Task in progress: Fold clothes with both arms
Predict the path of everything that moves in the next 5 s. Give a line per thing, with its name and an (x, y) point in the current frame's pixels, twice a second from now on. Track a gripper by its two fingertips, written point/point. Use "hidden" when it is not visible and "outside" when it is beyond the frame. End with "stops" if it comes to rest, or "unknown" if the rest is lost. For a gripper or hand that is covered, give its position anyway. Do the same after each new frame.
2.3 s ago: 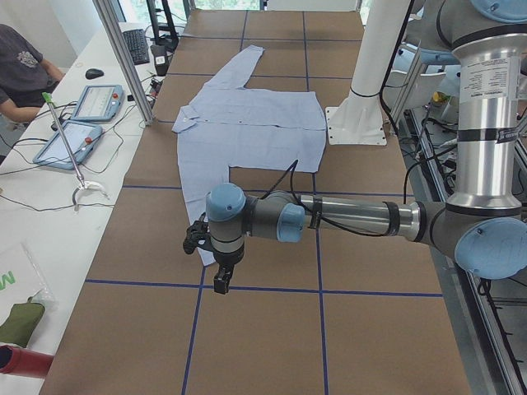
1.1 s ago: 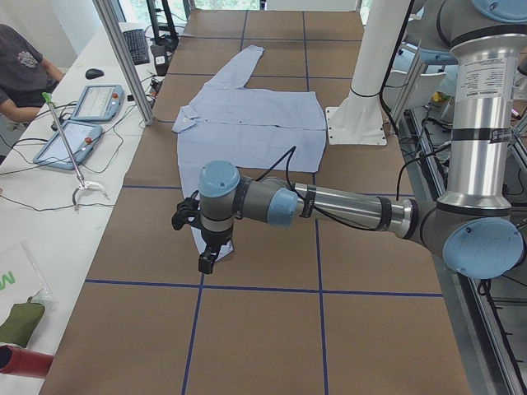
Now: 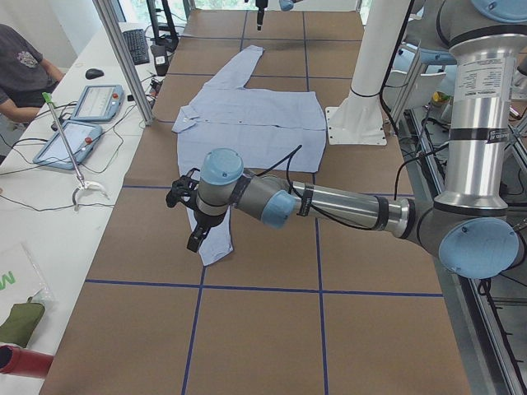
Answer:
robot's right gripper: (260, 31)/(261, 26) (261, 40)/(261, 35) (260, 46)/(260, 40) (259, 49)/(260, 43) stops

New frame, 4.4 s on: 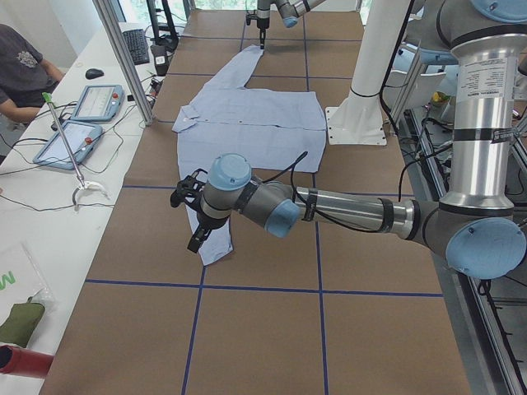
robot's right gripper: (263, 49)/(263, 48) (262, 47)/(262, 47) (258, 42)/(258, 42) (247, 38)/(247, 38) (239, 56)/(239, 56) (231, 78)/(231, 78) (225, 90)/(225, 90) (222, 98)/(222, 98) (224, 102)/(224, 102) (229, 107)/(229, 107) (234, 111)/(234, 111)

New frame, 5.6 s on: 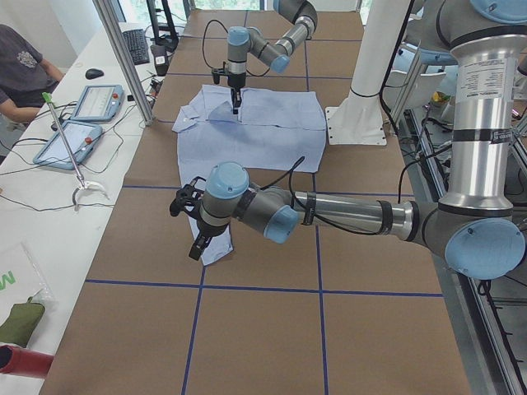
robot's left gripper: (197, 255)/(212, 230) (197, 253)/(212, 229) (197, 253)/(212, 228) (198, 255)/(212, 230) (204, 248)/(212, 222) (212, 248)/(215, 224) (218, 252)/(218, 230) (219, 256)/(219, 239) (219, 256)/(218, 244) (218, 257)/(217, 248) (217, 254)/(217, 249)
robot's right gripper: (236, 114)/(236, 114) (234, 119)/(234, 118) (233, 126)/(233, 124) (236, 129)/(232, 121) (240, 116)/(237, 107) (244, 86)/(242, 77) (246, 63)/(245, 53) (248, 57)/(247, 47) stops

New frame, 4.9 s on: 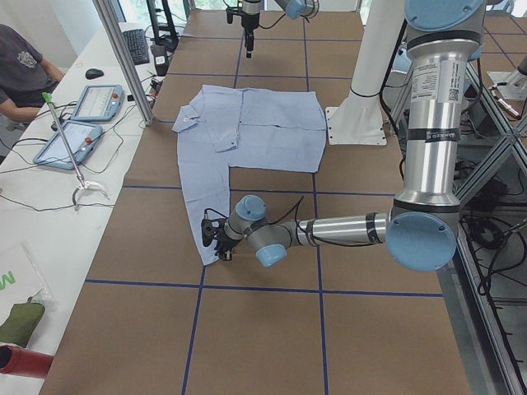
light blue shirt: (242, 142) (242, 142) (243, 141) (244, 139) (247, 135) (248, 130) stops
robot's left gripper: (218, 255)/(217, 249) (217, 250)/(217, 250) (215, 230)/(215, 230) (204, 174)/(204, 173) (206, 127)/(206, 127) (206, 90)/(206, 90) (212, 69)/(212, 69) (222, 72)/(222, 72) (234, 87)/(234, 87) (248, 90)/(247, 90) (252, 93)/(246, 81)
robot's right gripper: (249, 58)/(247, 48) (249, 59)/(248, 49) (250, 59)/(248, 49) (252, 57)/(251, 48) (253, 47)/(253, 38) (255, 39)/(253, 30) stops

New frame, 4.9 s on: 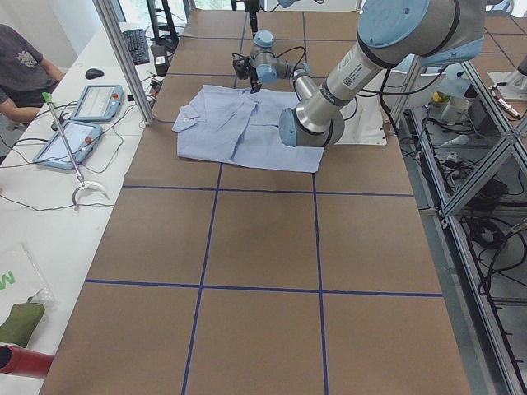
robot's left gripper: (251, 92)/(246, 82) (257, 100)/(252, 85) (261, 113)/(257, 97) (263, 123)/(261, 107) (263, 131)/(261, 115) stops
robot's right gripper: (255, 38)/(254, 29) (257, 44)/(255, 36) (264, 59)/(264, 51) (275, 74)/(276, 65) (297, 91)/(297, 81) (303, 91)/(303, 81) (307, 93)/(307, 84) stops

